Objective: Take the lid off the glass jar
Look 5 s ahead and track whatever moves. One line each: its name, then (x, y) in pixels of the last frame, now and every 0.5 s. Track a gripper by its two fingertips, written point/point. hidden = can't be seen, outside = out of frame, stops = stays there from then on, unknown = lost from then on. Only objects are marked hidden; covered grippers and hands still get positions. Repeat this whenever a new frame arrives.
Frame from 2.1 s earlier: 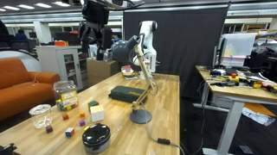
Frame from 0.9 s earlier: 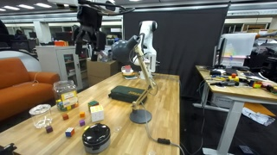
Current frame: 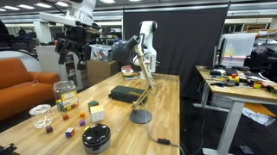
gripper: (80, 70)/(63, 65) (80, 70)/(63, 65) (63, 82)/(45, 78) (56, 80)/(37, 77) (53, 82)/(34, 79) (38, 92)/(19, 88) (38, 92)/(19, 88) (45, 96)/(26, 93) (44, 102)/(26, 100) (48, 103)/(30, 102) (48, 107)/(30, 106)

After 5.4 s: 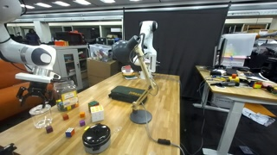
clear glass lid: (40, 109) (40, 110) (39, 110) (38, 110) (37, 109) (38, 107) (41, 109) (41, 118) (38, 130) (43, 130) (45, 134)
gripper: (44, 107)/(24, 106) (43, 107)/(24, 105) (44, 108)/(25, 107) (42, 108)/(31, 108) (40, 108)/(34, 107) (41, 103)/(35, 102) (43, 106)/(37, 105) (41, 116)/(38, 115) (35, 129)/(33, 126) (41, 128)/(39, 125) (43, 133)/(42, 129)

